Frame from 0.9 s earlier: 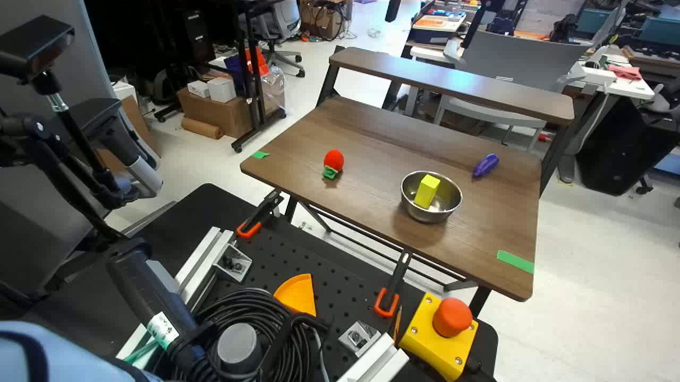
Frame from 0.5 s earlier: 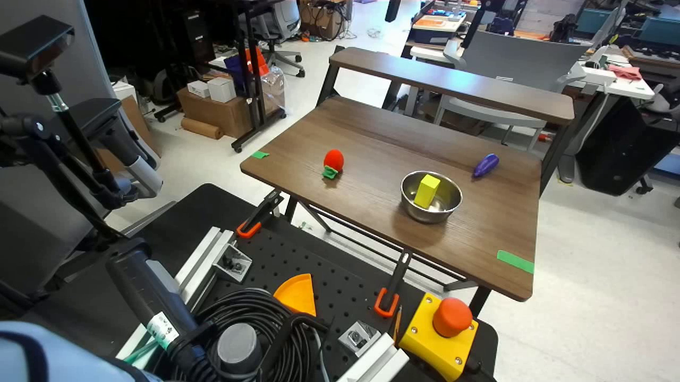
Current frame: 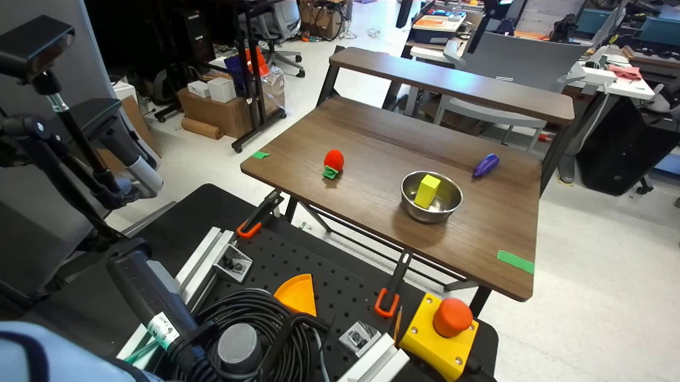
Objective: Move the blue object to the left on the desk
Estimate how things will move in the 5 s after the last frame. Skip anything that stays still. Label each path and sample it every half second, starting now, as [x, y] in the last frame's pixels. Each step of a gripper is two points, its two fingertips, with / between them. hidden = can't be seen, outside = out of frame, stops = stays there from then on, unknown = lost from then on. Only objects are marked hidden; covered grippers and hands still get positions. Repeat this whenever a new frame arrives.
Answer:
purple-blue toy eggplant: [486, 164] [486, 164] [486, 164] [486, 164] [486, 164] [486, 164] [488, 166] [473, 152] [429, 115] [389, 136] [387, 140]
black two-finger gripper: [399, 27]/[470, 53] [441, 47]/[498, 72] [473, 82]/[520, 105] [470, 118]/[506, 140] [467, 140]/[503, 160] [467, 156]/[502, 175] [477, 166]/[498, 176] [465, 152]/[481, 157] [420, 118]/[435, 121] [382, 139]/[397, 141] [372, 148]/[395, 149]

